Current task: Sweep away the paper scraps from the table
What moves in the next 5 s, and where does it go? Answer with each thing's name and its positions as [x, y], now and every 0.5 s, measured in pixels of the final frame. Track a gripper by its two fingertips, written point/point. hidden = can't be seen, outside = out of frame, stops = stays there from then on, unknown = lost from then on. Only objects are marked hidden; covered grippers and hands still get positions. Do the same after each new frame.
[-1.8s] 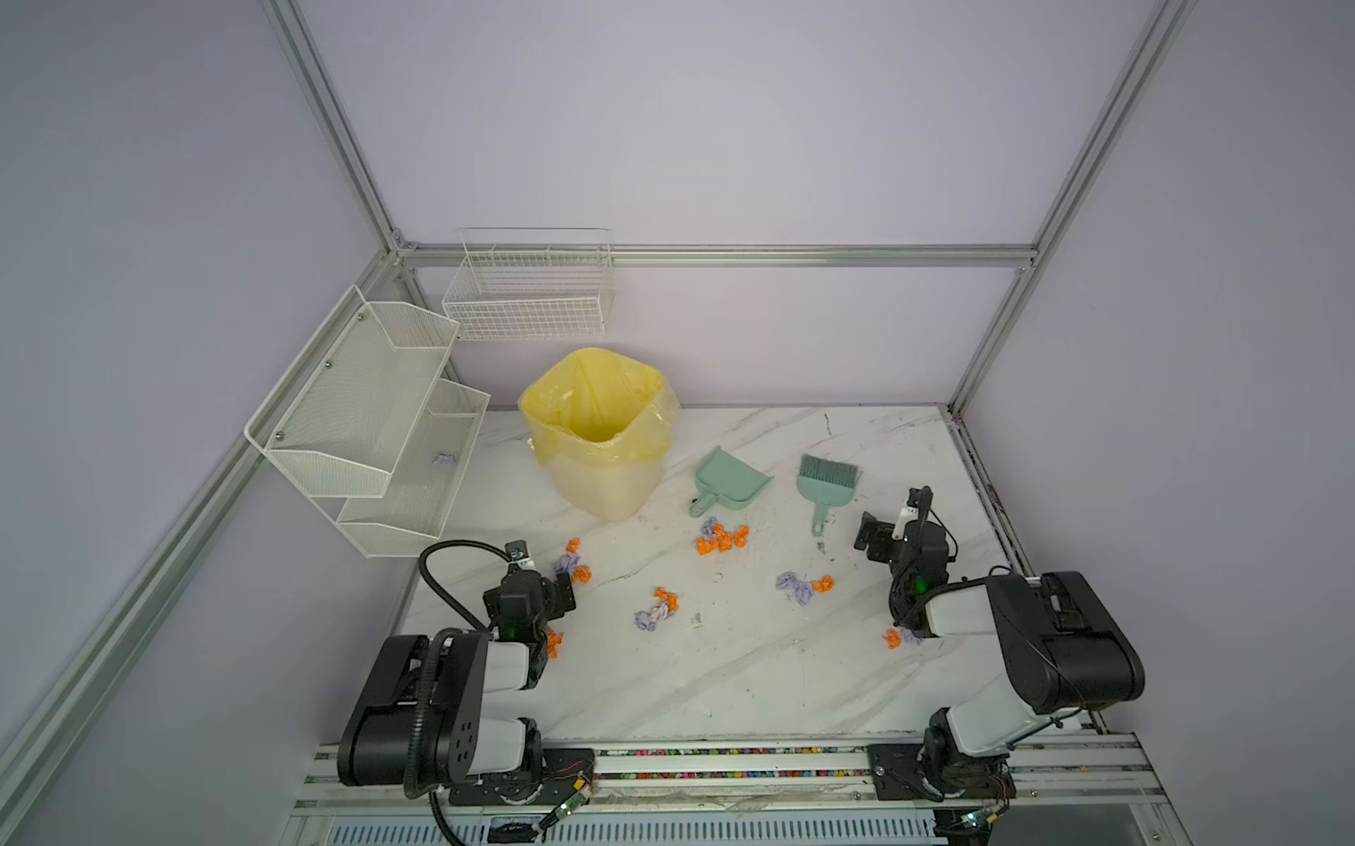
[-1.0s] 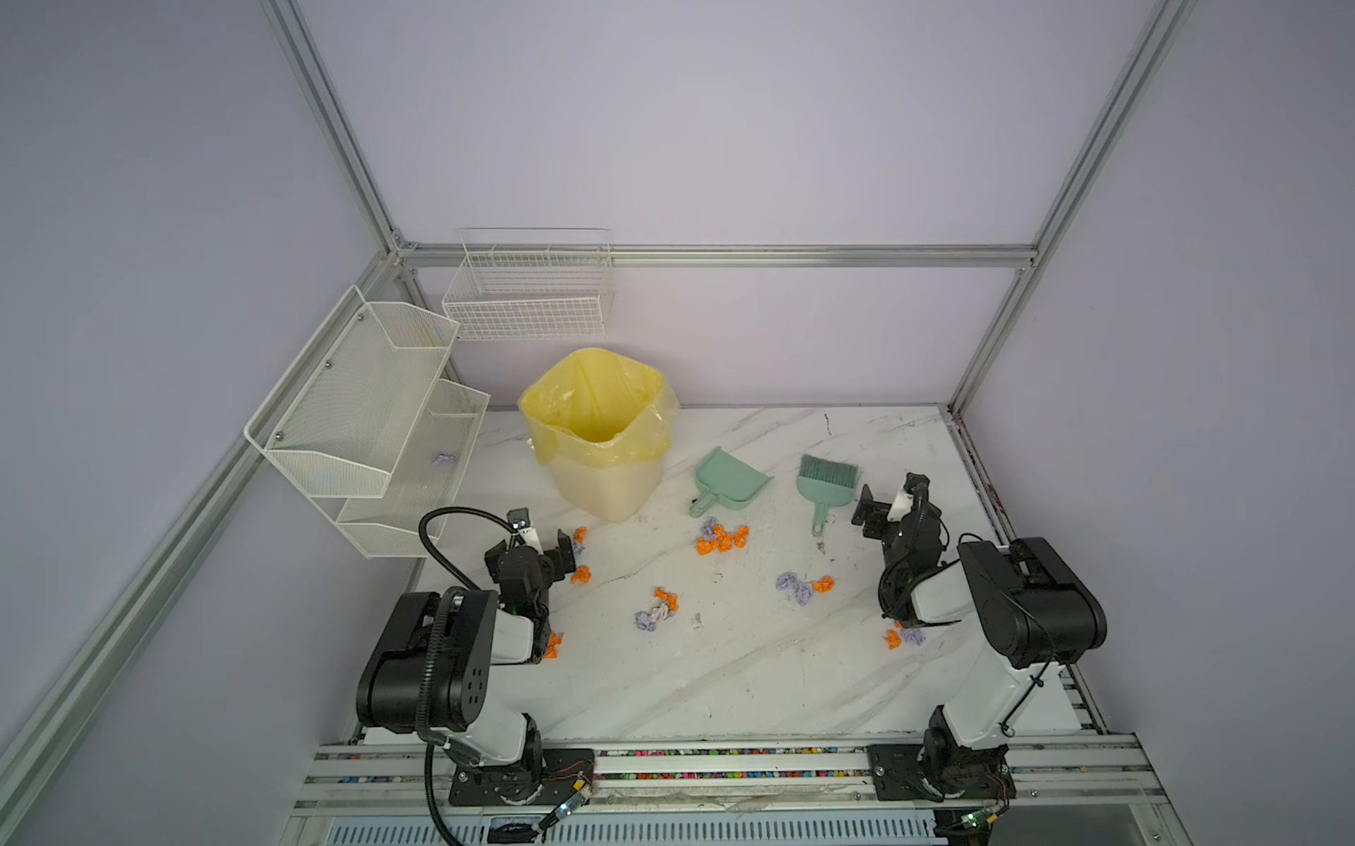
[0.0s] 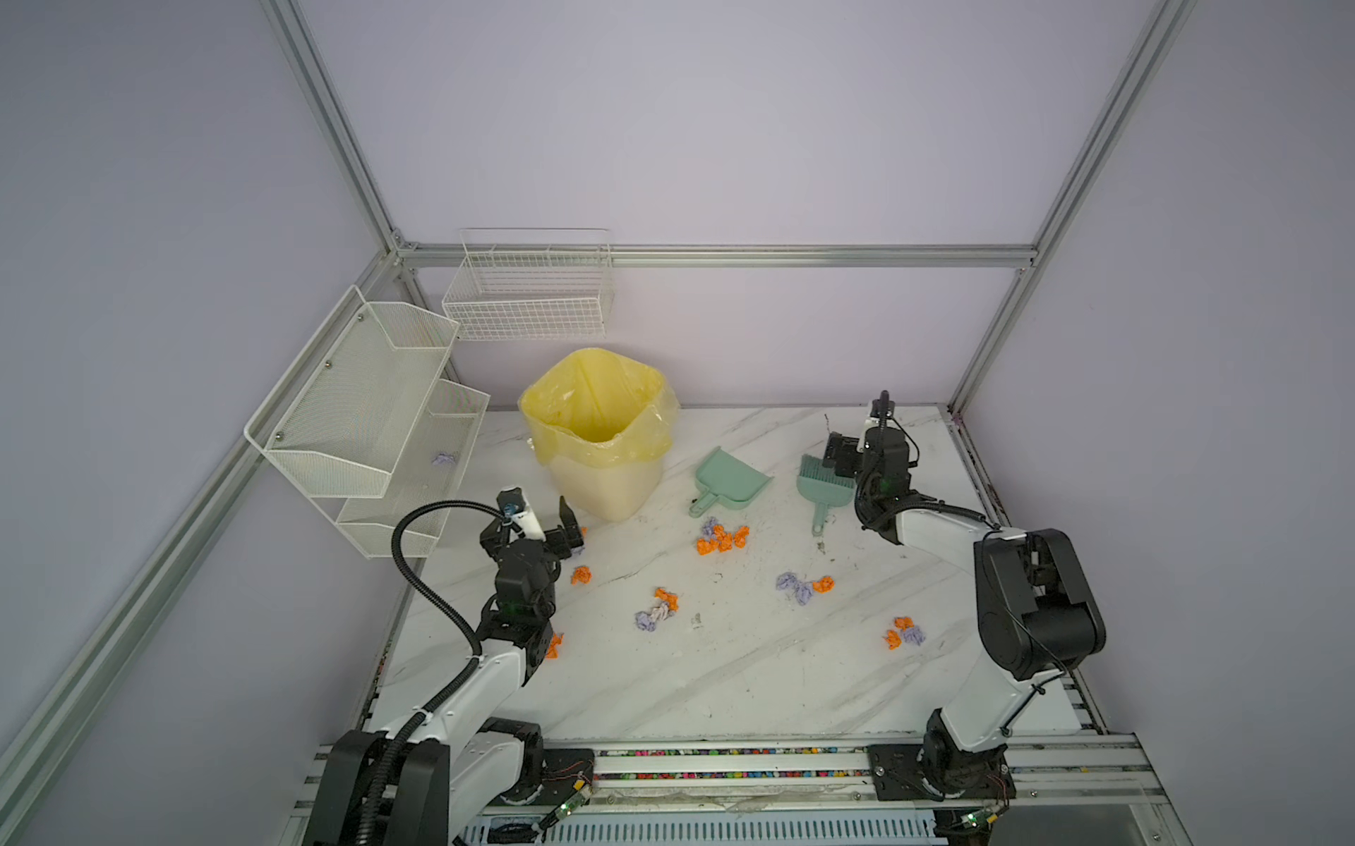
green hand brush: [826, 486] [826, 486] [826, 486] [826, 486] [826, 486] [819, 484] [815, 466] [812, 454] [811, 450] [812, 448] [802, 435]
robot's left gripper: [505, 512]/[559, 500] [621, 511]/[674, 518] [672, 515]/[723, 527] [677, 517]/[728, 530] [681, 518]/[730, 531] [682, 515]/[731, 527] [705, 495]/[751, 497] [751, 489]/[786, 482] [781, 476]/[800, 466] [801, 469]/[807, 466] [796, 455]/[797, 454]
robot's right gripper: [834, 434]/[881, 440] [807, 497]/[834, 500] [812, 506]/[838, 510] [813, 511]/[839, 516] [808, 523]/[828, 529] [809, 520]/[819, 523] [811, 503]/[820, 506] [810, 483]/[820, 485] [811, 493]/[821, 494] [809, 494]/[819, 495] [800, 484]/[830, 488]

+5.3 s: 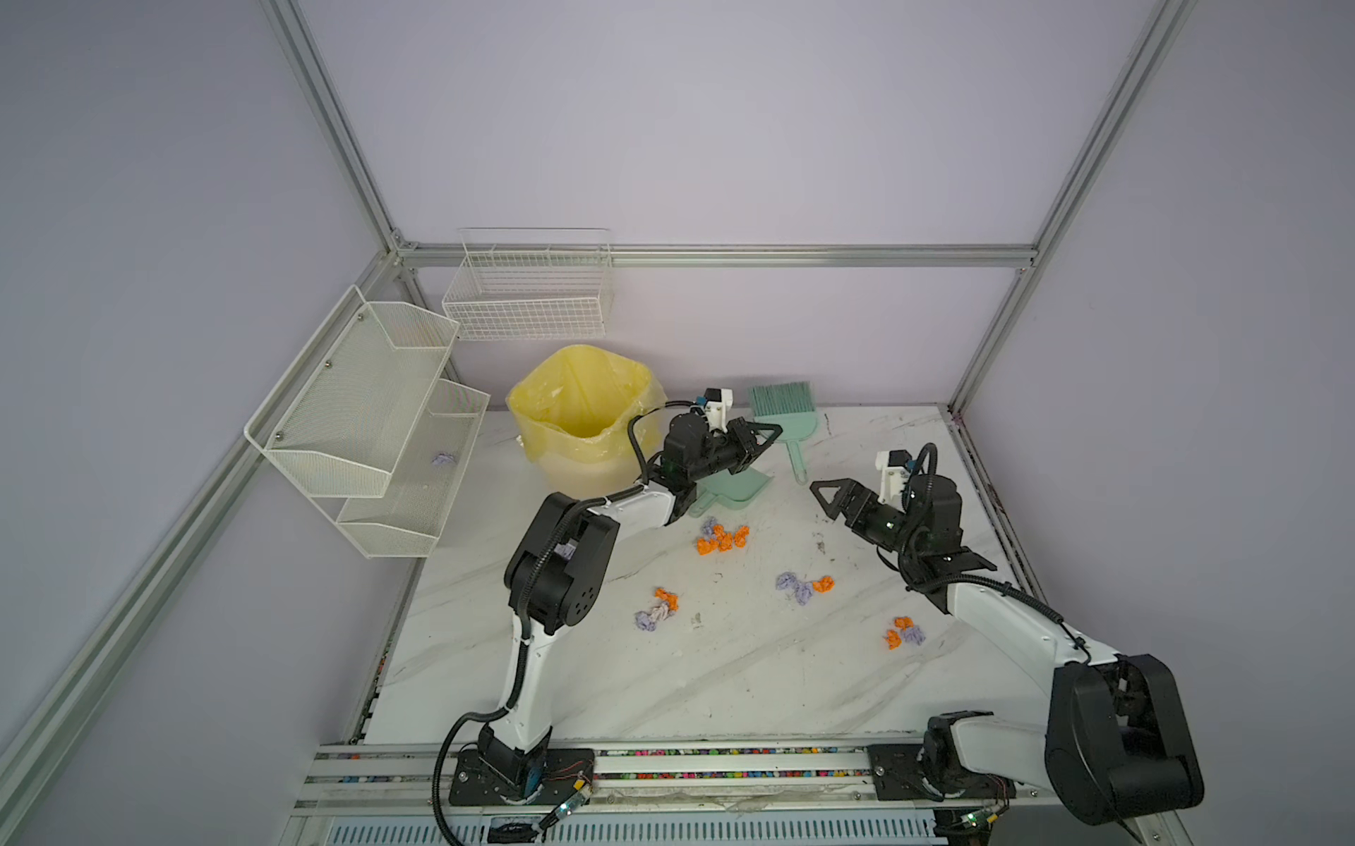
green hand brush: [785, 419] [785, 408] [788, 398] [788, 402] [802, 390] [817, 379] [831, 398] [835, 416] [836, 422] [833, 428] [830, 434]
robot's left gripper: [780, 431]/[781, 430] [780, 422]/[780, 421] [782, 415]/[783, 415] [785, 421]/[785, 420] [785, 419]/[785, 417] [777, 446]/[788, 424] [719, 492]/[760, 494] [684, 499]/[723, 513] [665, 500]/[696, 515] [668, 504]/[695, 516] [674, 492]/[701, 504]
robot's right gripper: [813, 486]/[838, 504] [814, 466]/[822, 482] [807, 455]/[810, 466] [805, 455]/[806, 462] [804, 450]/[804, 451] [835, 431]/[836, 432] [849, 444]/[850, 446] [853, 457]/[855, 459] [852, 466]/[854, 468] stops

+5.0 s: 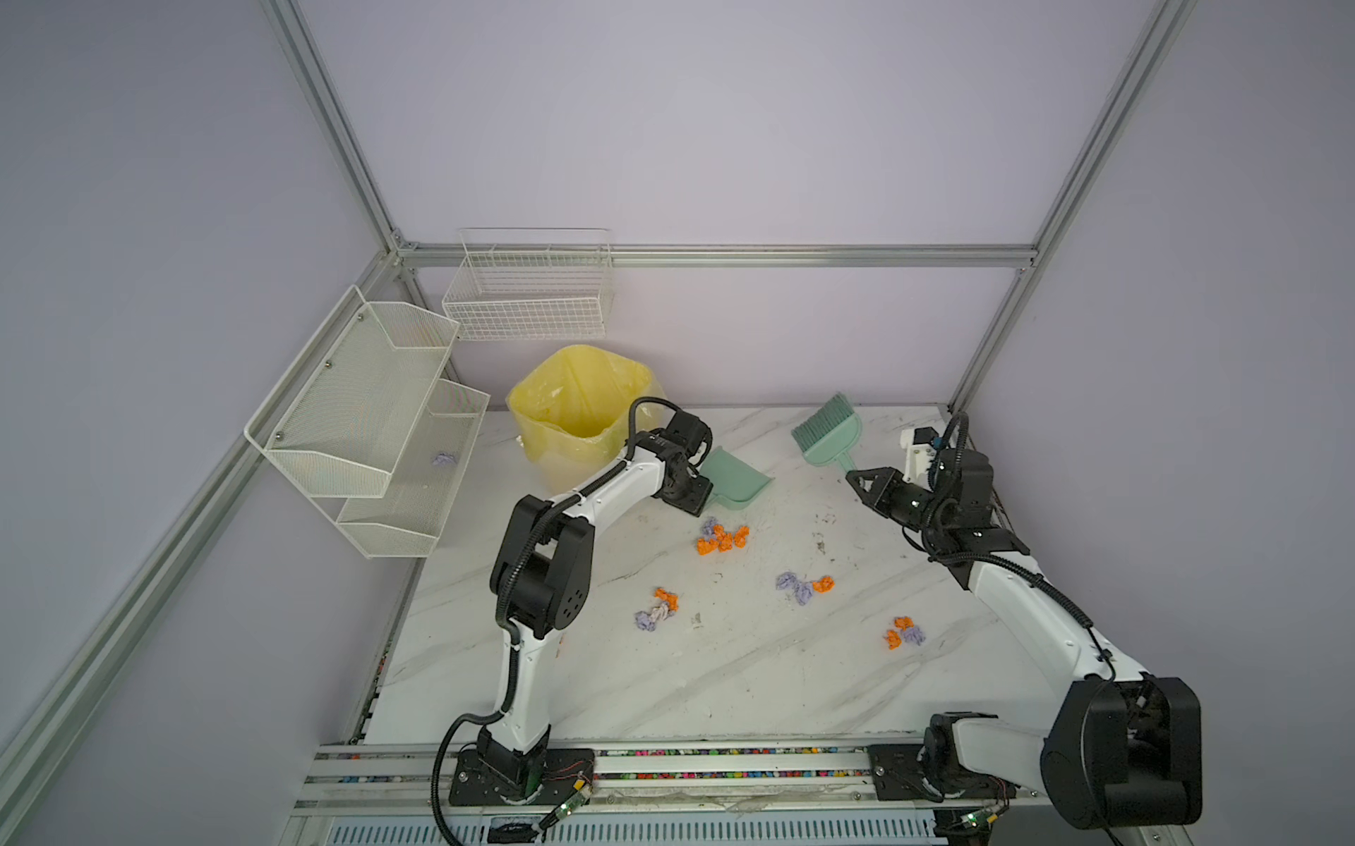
green hand brush: [830, 434] [829, 434] [828, 434] [826, 434] [826, 434] [826, 433] [828, 429] [837, 427] [884, 427] [939, 464] [958, 527]
green dustpan: [728, 480] [728, 480] [728, 480] [728, 480] [728, 480] [728, 480] [726, 476] [726, 471] [745, 456] [795, 491] [840, 594]
robot's left gripper: [674, 492]/[701, 504] [676, 495]/[699, 505] [679, 498]/[696, 506] [684, 501]/[699, 508] [686, 510]/[698, 515] [692, 513]/[697, 515] [697, 515]/[697, 515] [698, 518]/[698, 518] [705, 488]/[705, 488] [762, 548]/[762, 548] [783, 642]/[783, 642]
robot's right gripper: [849, 476]/[851, 477] [849, 476]/[851, 477] [848, 476]/[850, 478] [848, 476]/[850, 478] [847, 476]/[849, 478] [847, 476]/[849, 478] [850, 473]/[852, 475] [853, 471]/[855, 473] [894, 454]/[897, 456] [934, 492]/[939, 494] [953, 537]/[957, 538]

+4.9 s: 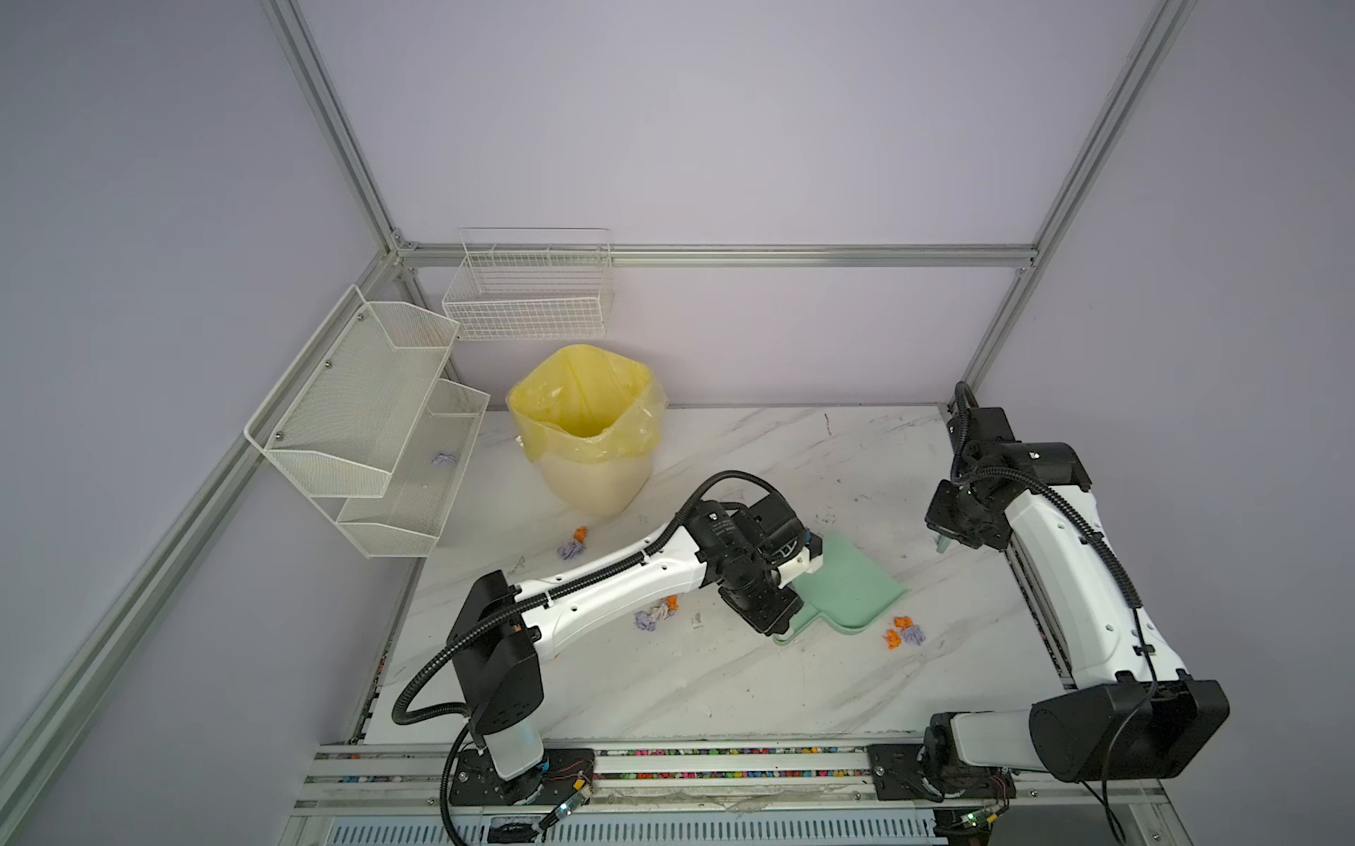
green hand brush: [959, 518] [953, 565] [951, 586] [948, 607] [925, 609] [893, 611] [854, 613] [845, 601] [856, 566] [868, 517] [880, 468]
green dustpan: [843, 584] [830, 634] [834, 639] [838, 643] [838, 653] [842, 648] [841, 633] [836, 630] [837, 625] [837, 612] [838, 599]
orange paper scrap: [891, 639] [891, 639] [891, 639] [891, 639] [875, 639] [859, 641] [828, 635] [811, 637] hidden hidden hidden
orange paper scrap: [902, 622] [902, 622] [902, 622] [902, 622] [896, 618] [876, 618] [835, 606] [815, 611] hidden hidden hidden
purple paper scrap: [912, 634] [912, 634] [912, 634] [912, 634] [897, 634] [878, 634] [843, 638] [824, 643] [823, 639] [821, 628] [820, 618]
robot's left gripper: [785, 629]/[785, 629] [769, 661]/[769, 661] [766, 669]/[766, 669] [778, 663]/[778, 663] [777, 674]/[777, 674] [784, 667]/[784, 667] [782, 652]/[782, 652] [779, 650]/[779, 650] [779, 648]/[779, 648] [790, 644]/[790, 644] [789, 633]/[789, 633]
robot's right gripper: [952, 532]/[957, 534] [950, 575]/[955, 577] [950, 597]/[955, 599] [946, 614]/[951, 616] [914, 614]/[918, 615] [892, 617]/[897, 618] [870, 630]/[874, 631] [862, 625]/[867, 626] [876, 595]/[881, 596] [884, 558]/[889, 559] [897, 498]/[901, 500]

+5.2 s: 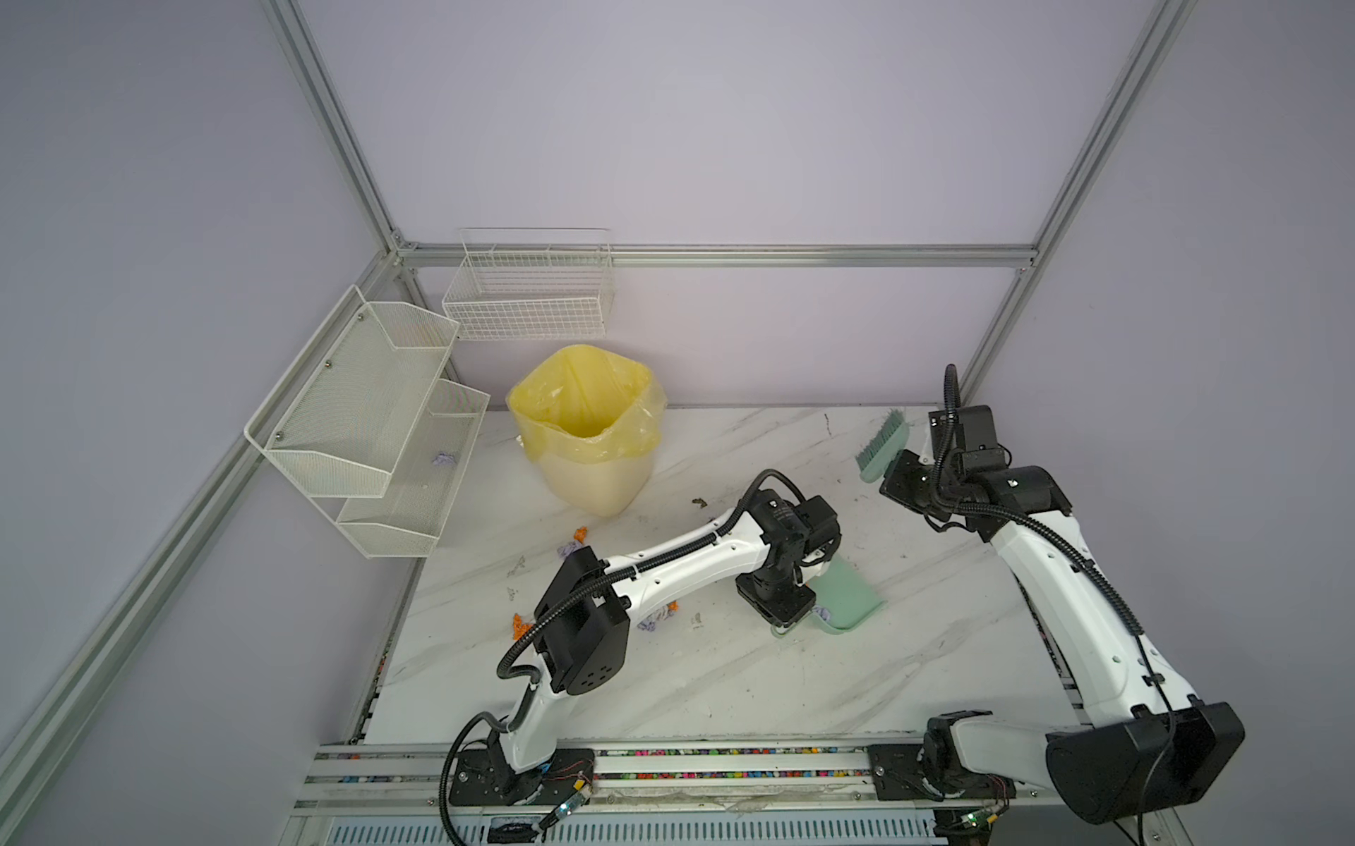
green hand brush: [885, 448] [870, 444] [864, 443] [859, 443] [857, 447] stops
green dustpan: [838, 594] [807, 525] [776, 473] [732, 423] [668, 375] [604, 327] [579, 335] [568, 357] [570, 358] [586, 355] [645, 366]
purple paper scrap: [819, 613] [795, 550] [772, 500] [758, 470] hidden hidden hidden hidden hidden hidden hidden
robot's left gripper: [781, 623]/[781, 623] [752, 541]/[752, 541] [723, 509]/[723, 509] [698, 470]/[698, 470] [650, 439]/[650, 439] [572, 405]/[572, 405] [550, 405]/[550, 405] [534, 417]/[534, 417] [539, 400]/[539, 400] [542, 392]/[542, 392] [585, 406]/[585, 406]
robot's right gripper: [889, 481]/[892, 483] [876, 463]/[879, 465] [865, 466]/[868, 468] [867, 471]/[870, 473] [866, 477]/[869, 479] stops

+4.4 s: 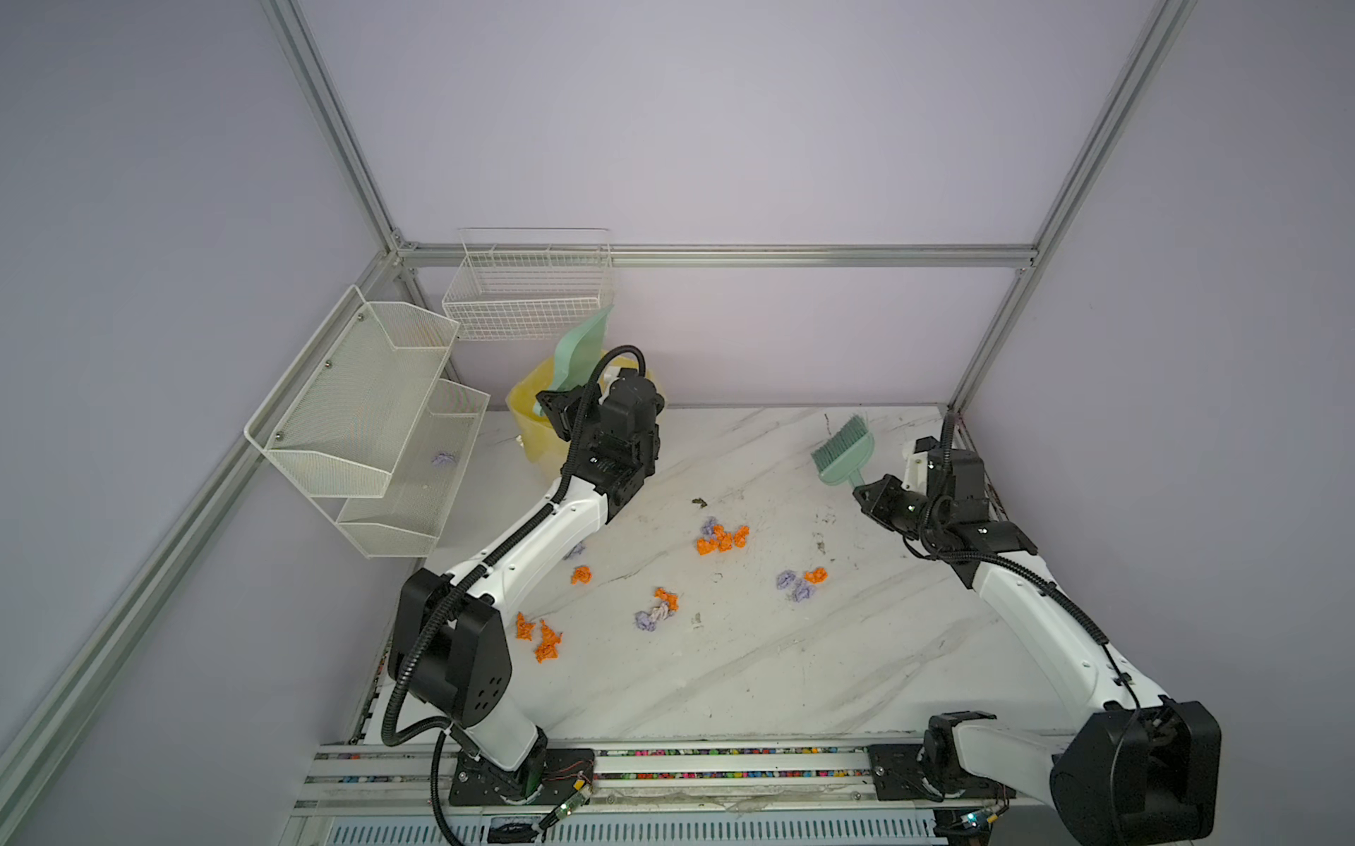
green hand brush: [845, 455] [850, 455] [856, 455] [866, 463] [877, 478] [881, 491] [881, 500] [863, 516] [841, 532] [809, 553] [780, 562]
green dustpan: [578, 353] [637, 364] [697, 382] [740, 461] [761, 539] [765, 584] [762, 610] [762, 619] stops
orange paper scrap: [815, 575] [815, 575] [815, 575] [815, 575] [815, 575] [815, 575] [815, 575] [815, 575] [815, 575] [794, 584] [758, 613]
robot's left gripper: [541, 392]/[541, 392] [579, 404]/[579, 404] [652, 443]/[652, 443] [700, 523]/[700, 523] [716, 591]/[716, 591] [708, 622]/[708, 622] [709, 652]/[709, 652] [712, 667]/[712, 667] stops
robot's right gripper: [857, 492]/[859, 493] [861, 488]/[864, 490] [867, 492]/[870, 494] [874, 493]/[877, 495] [891, 508]/[895, 509] [891, 530]/[895, 531] [893, 529]/[897, 530] [861, 544]/[865, 545] [857, 553]/[861, 553] [829, 572]/[833, 571] [794, 601]/[798, 601]

